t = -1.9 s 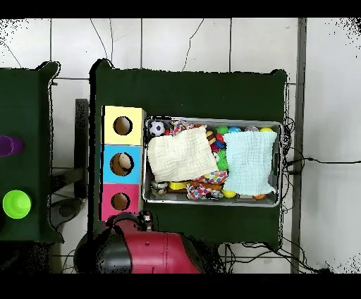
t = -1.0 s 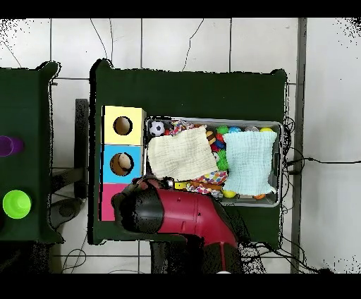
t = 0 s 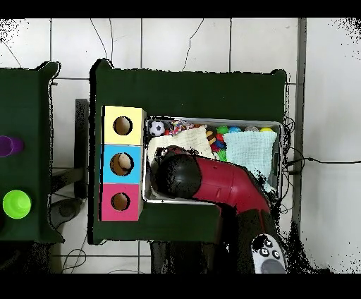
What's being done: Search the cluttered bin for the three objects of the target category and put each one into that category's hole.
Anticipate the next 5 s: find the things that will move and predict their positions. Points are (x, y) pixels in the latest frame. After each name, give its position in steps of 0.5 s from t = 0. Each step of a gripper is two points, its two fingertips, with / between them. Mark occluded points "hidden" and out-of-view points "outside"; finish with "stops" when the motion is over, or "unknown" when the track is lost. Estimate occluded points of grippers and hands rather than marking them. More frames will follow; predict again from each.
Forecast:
gripper: (173, 151)/(186, 152) (185, 136)/(197, 137) (198, 117)/(210, 119) (202, 113)/(214, 114) (194, 120)/(205, 120) (189, 123)/(200, 123) (192, 123)/(203, 123) (196, 123)/(206, 123) stops

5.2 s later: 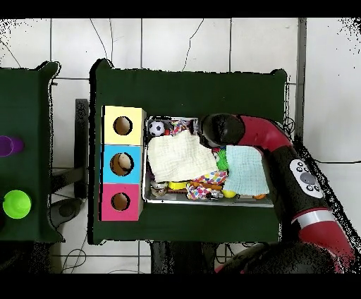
green plastic cup: (17, 204) (17, 204) (20, 207) (20, 215) (24, 213) (21, 207) (14, 197) (6, 190) hidden hidden hidden
gripper: (192, 125)/(203, 125) (190, 128)/(200, 127) (189, 127)/(199, 125) (190, 128)/(200, 126) (192, 136)/(202, 133) (186, 147)/(197, 144) (185, 154)/(195, 150) (186, 157)/(196, 154) (184, 157)/(195, 154) (179, 153)/(189, 151) (179, 151)/(189, 148)

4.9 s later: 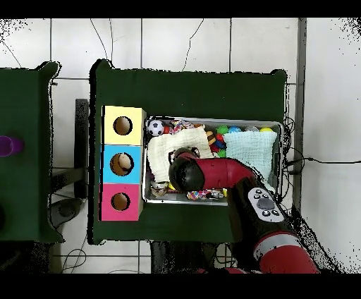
gripper: (179, 151)/(189, 148) (180, 150)/(190, 148) (182, 150)/(188, 149) (188, 152)/(188, 152) (185, 153)/(196, 151) (185, 154)/(196, 152) (185, 155)/(192, 154) (188, 155)/(188, 155) (187, 155)/(189, 155) (183, 156)/(193, 154) (183, 157)/(193, 156)

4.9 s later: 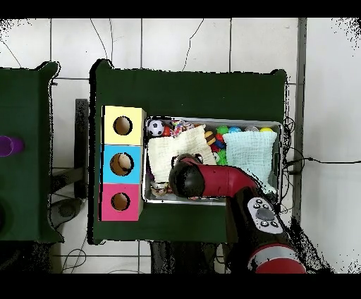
cream cloth: (181, 156) (181, 157) (182, 157) (182, 157) (182, 157) (182, 157) (182, 157) (184, 159) (187, 161) (189, 163) (192, 166)
gripper: (183, 156)/(193, 155) (183, 161)/(193, 159) (183, 161)/(194, 159) (190, 158)/(190, 158) (190, 158)/(190, 158) (190, 158)/(190, 158) (192, 159)/(192, 159) (198, 166)/(198, 166) (201, 171)/(201, 171) (205, 172)/(205, 172) (209, 177)/(209, 177)

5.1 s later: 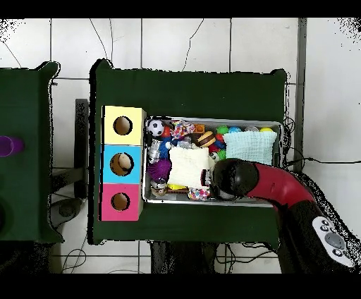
cream cloth: (193, 167) (205, 168) (221, 163) (230, 161) stops
gripper: (212, 179)/(212, 179) (228, 172)/(228, 172) (243, 164)/(243, 164) (251, 159)/(251, 159) (250, 157)/(250, 157) (243, 156)/(250, 156) (240, 158)/(251, 157) (237, 159)/(249, 158) (214, 159)/(225, 157) (182, 154)/(194, 150) (160, 146)/(171, 140)

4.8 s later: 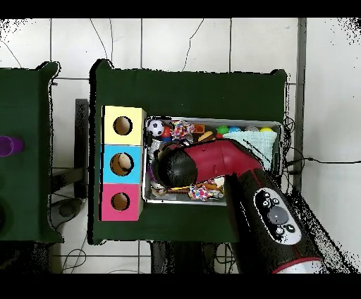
gripper: (165, 148)/(176, 143) (155, 146)/(165, 141) (155, 148)/(164, 144) (159, 142)/(168, 140) (157, 143)/(167, 141) (156, 146)/(166, 143) (158, 149)/(169, 146) (162, 149)/(173, 146) (168, 150)/(179, 147) (180, 147)/(191, 146) (190, 143)/(200, 142)

